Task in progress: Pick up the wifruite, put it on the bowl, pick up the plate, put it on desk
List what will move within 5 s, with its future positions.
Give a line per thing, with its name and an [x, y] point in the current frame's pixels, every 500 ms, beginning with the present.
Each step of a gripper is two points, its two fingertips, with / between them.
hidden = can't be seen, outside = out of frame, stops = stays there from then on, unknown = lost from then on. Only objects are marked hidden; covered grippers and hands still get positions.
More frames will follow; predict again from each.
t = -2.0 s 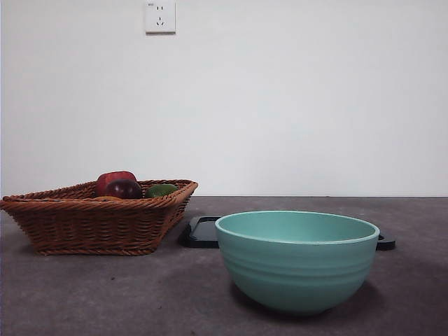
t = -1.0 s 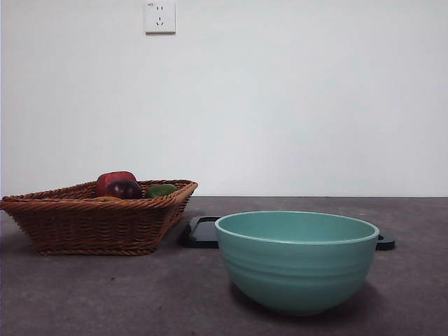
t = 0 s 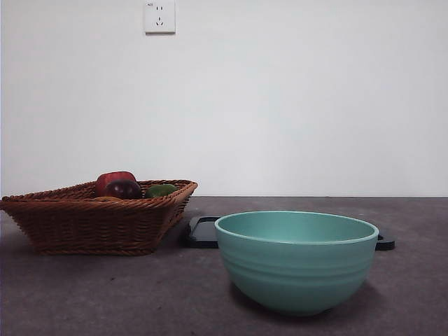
orange fruit: [106, 212] [106, 212] [106, 212] [106, 212] [106, 212] [106, 212] [106, 212] [106, 212] [106, 212] [106, 211] [104, 157]
left gripper: outside outside outside outside outside [27, 18]/[72, 3] [40, 87]/[104, 35] [68, 151]/[136, 128] [76, 207]/[138, 198] [80, 222]/[128, 216] [85, 169]/[134, 165]

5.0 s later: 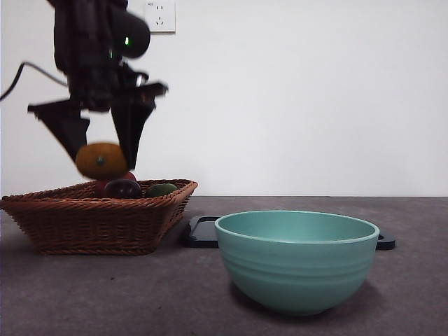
orange fruit: [102, 161] [150, 68] [241, 121] [277, 206] [292, 253] [293, 260] stops
left gripper: [83, 172]/[132, 169] [131, 96]/[188, 79] [217, 149]/[285, 132] [249, 221]/[316, 220] [261, 260]/[329, 269] [265, 231]/[352, 240] [241, 118]/[334, 102] outside outside outside outside

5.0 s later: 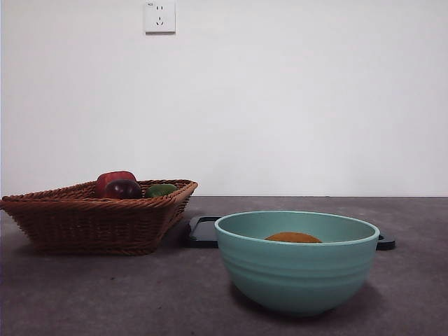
orange fruit: [293, 260] [293, 260] [293, 260] [302, 258] [278, 181] [263, 209] hidden hidden hidden hidden hidden
teal bowl: [297, 260] [297, 260] [297, 260] [309, 263] [285, 181] [268, 208] [269, 212] stops
right gripper: outside [344, 148]/[422, 173] [331, 242]/[410, 251] [348, 257]/[359, 256] [325, 173]/[333, 174] [300, 205]/[307, 207] [288, 207]/[319, 217] [310, 48]/[369, 58] outside outside outside

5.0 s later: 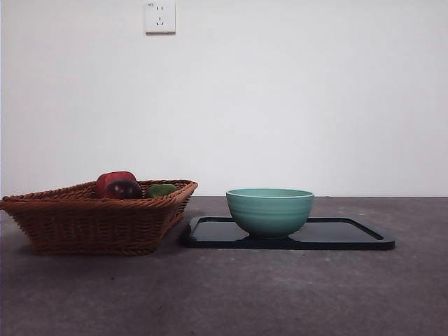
orange fruit: hidden hidden hidden hidden hidden hidden hidden [273, 185] [272, 131] [247, 54] [52, 103]
left gripper: outside [221, 69]/[309, 18] [240, 131]/[315, 108] [242, 177]/[307, 159] [241, 196]/[306, 183] [241, 208]/[301, 202] [246, 206]/[297, 202] [251, 191]/[295, 188] [253, 131]/[294, 128] [225, 51]/[273, 48] [38, 102]/[84, 114]

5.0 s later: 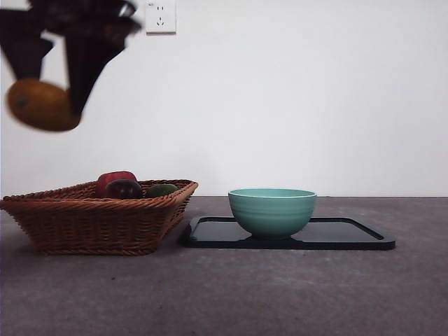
orange fruit: [43, 105] [87, 171] [110, 201] [118, 205] stops
teal bowl: [272, 213] [272, 213] [272, 213] [272, 213] [272, 213] [272, 213] [272, 213] [272, 213] [272, 213] [271, 209] [271, 177]
left gripper: [29, 105]/[76, 117] [73, 170]/[117, 176] [93, 200]/[136, 202] [92, 181]/[148, 179] [84, 153]/[155, 150] outside outside outside outside outside outside
right gripper: outside outside outside outside outside outside outside outside [304, 135]/[371, 161] [281, 194]/[327, 207] [308, 173]/[314, 175]

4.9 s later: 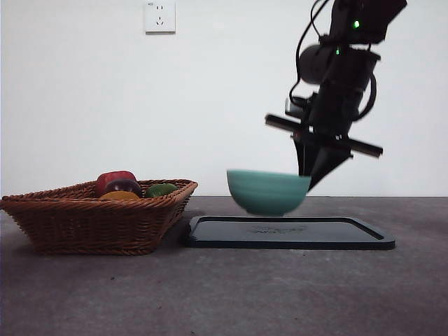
teal bowl: [268, 192] [285, 183] [296, 255] [292, 258] stops
right gripper: [302, 190]/[308, 192] [329, 172]/[337, 172] [342, 201]/[365, 204] [342, 109]/[403, 125] outside outside outside outside outside outside outside

